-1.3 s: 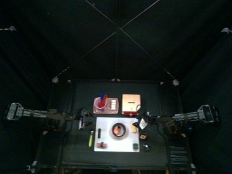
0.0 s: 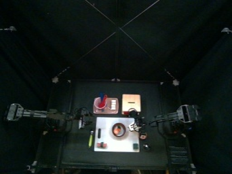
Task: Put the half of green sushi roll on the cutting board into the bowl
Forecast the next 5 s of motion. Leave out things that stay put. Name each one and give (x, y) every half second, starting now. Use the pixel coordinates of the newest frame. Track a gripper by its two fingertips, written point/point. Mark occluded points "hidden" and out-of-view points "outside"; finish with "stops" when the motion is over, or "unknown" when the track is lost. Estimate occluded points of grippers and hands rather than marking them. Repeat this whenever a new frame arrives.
green sushi roll half: (136, 146) (136, 146) (136, 146) hidden hidden hidden hidden hidden hidden hidden (121, 131)
robot's right gripper: (129, 129)/(135, 125) (129, 129)/(135, 126) (130, 137)/(137, 133) (130, 148)/(137, 146) (131, 147)/(139, 146) (130, 146)/(138, 145) (129, 144)/(136, 143) (121, 129)/(127, 128) (119, 130)/(125, 130) (116, 129)/(124, 129) (117, 125)/(124, 124)

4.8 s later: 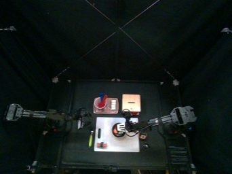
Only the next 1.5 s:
robot's right gripper: (116, 128)/(123, 128) (124, 125)/(129, 121) (131, 128)/(133, 121) (130, 127)/(133, 121)

